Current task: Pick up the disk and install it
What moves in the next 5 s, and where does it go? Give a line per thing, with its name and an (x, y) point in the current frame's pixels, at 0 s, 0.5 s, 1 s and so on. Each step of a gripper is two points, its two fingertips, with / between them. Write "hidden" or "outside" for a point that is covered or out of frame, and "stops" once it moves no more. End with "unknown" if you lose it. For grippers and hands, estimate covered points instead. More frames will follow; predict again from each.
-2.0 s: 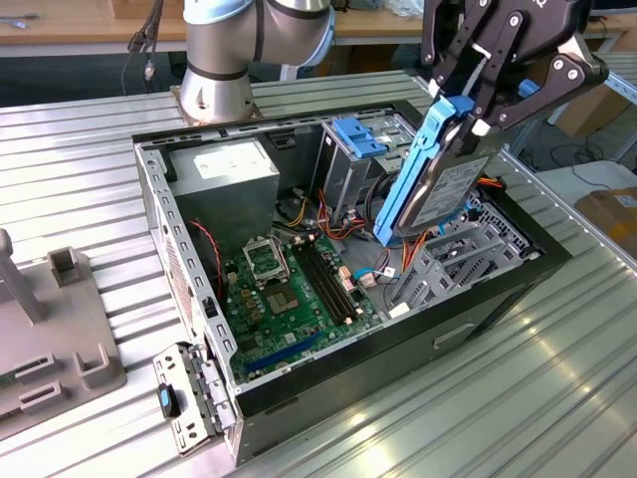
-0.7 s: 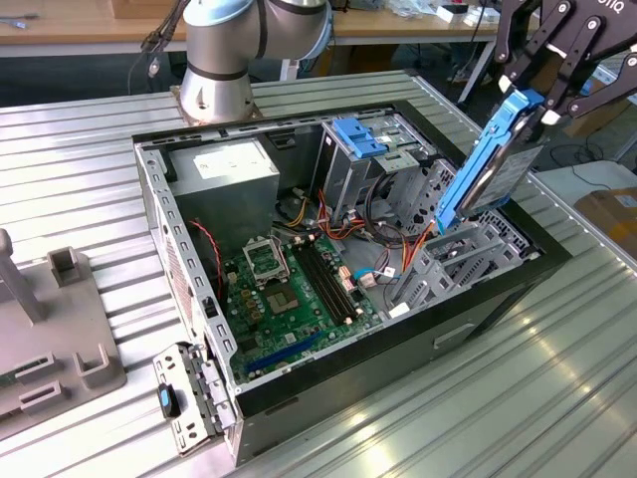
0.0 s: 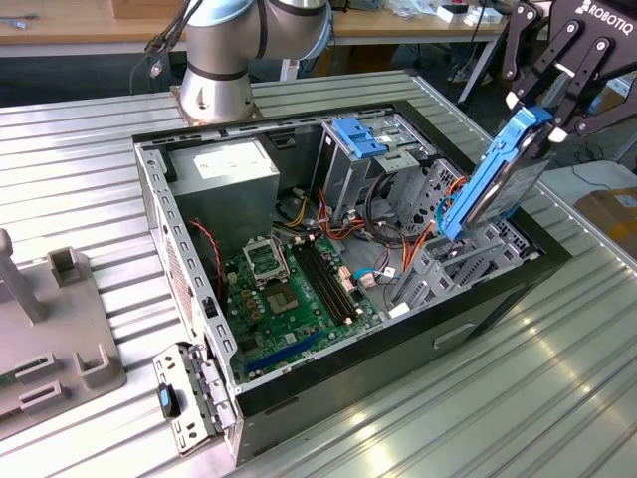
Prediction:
hard disk in blue caddy: (517, 168) (517, 177) (514, 183) (508, 183) (503, 190) (499, 193) (498, 193) (496, 196) (494, 199) (492, 202) (490, 205)
gripper: (510, 134)/(532, 152) (515, 144)/(537, 163) (508, 154)/(529, 172) (504, 152)/(525, 171) (498, 157)/(519, 175) (494, 164)/(513, 182) (493, 164)/(512, 182) (491, 167)/(510, 185) (488, 171)/(507, 189) (486, 174)/(504, 192) (484, 177)/(503, 195)

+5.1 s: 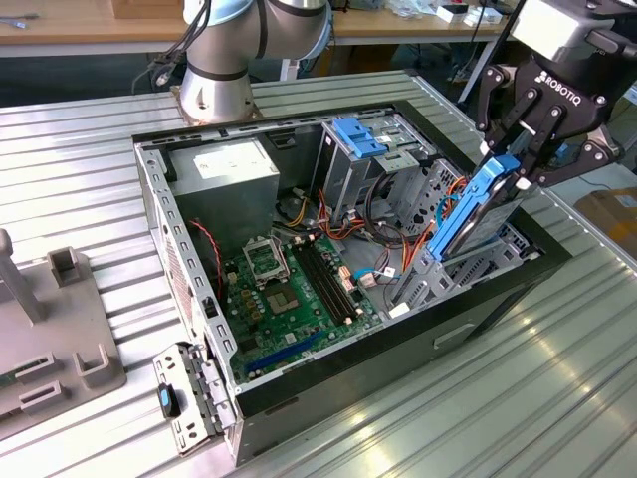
hard disk in blue caddy: (490, 205) (484, 212) (479, 220) (473, 227) (468, 234) (464, 239) (462, 242) (459, 245) (452, 255) (441, 270) (441, 270)
gripper: (483, 178)/(502, 196) (478, 186)/(496, 204) (471, 196)/(488, 214) (467, 203)/(484, 221) (461, 212)/(478, 229) (458, 218)/(474, 235) (453, 226)/(468, 243) stops

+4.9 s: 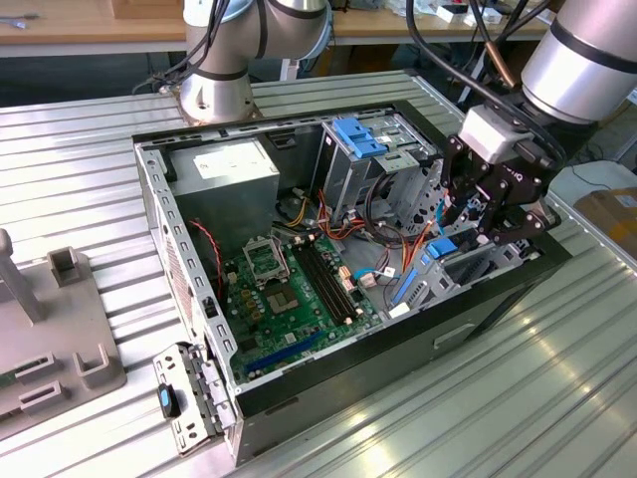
gripper: (451, 224)/(470, 246) (452, 224)/(471, 245) (455, 222)/(475, 244) (457, 222)/(477, 243) (466, 218)/(486, 239) (471, 217)/(490, 238) (472, 216)/(491, 237) (472, 216)/(492, 237) (473, 216)/(492, 237) (473, 216)/(493, 236) (476, 212)/(496, 232)

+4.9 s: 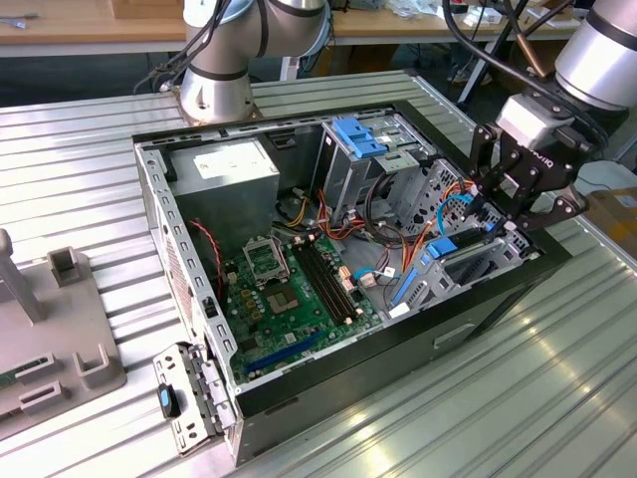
gripper: (475, 213)/(496, 233) (476, 211)/(497, 232) (476, 211)/(497, 232) (476, 211)/(497, 232) (479, 209)/(499, 229) (482, 206)/(503, 227) (490, 195)/(512, 216) (490, 194)/(512, 215) (489, 192)/(511, 213) (487, 188)/(509, 208) (487, 186)/(509, 205)

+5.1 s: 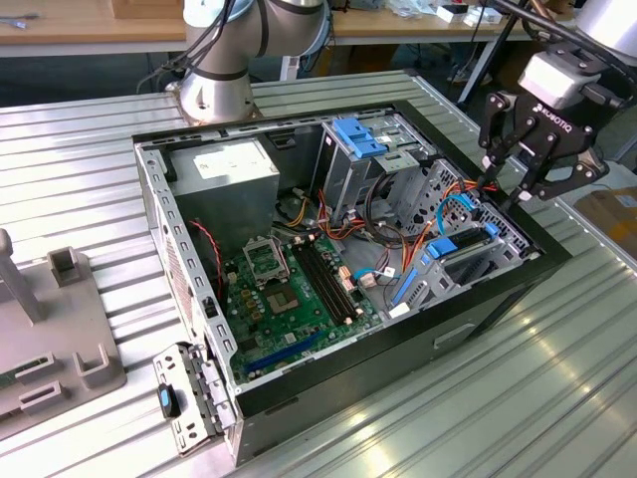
gripper: (487, 185)/(509, 205) (487, 185)/(510, 204) (485, 183)/(507, 202) (483, 179)/(505, 199) (481, 176)/(503, 195) (478, 170)/(499, 189) (484, 166)/(505, 184) (486, 166)/(509, 184) (490, 166)/(513, 183) stops

